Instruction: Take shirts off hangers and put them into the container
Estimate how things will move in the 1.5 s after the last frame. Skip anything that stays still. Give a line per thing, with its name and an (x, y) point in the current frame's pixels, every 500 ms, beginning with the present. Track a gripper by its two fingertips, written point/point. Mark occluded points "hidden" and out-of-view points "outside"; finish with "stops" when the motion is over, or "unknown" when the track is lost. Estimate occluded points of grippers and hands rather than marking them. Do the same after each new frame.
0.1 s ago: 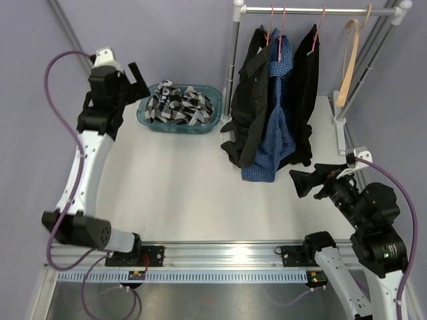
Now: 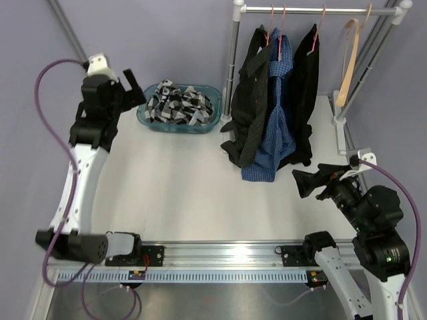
robot's left gripper: (113, 98)/(139, 89) (83, 160)/(112, 152) (91, 177)/(119, 170) (93, 177)/(121, 170)
robot's right gripper: (294, 170)/(318, 164) (312, 175)/(339, 172) (320, 179)/(348, 177) (319, 178)/(347, 177)

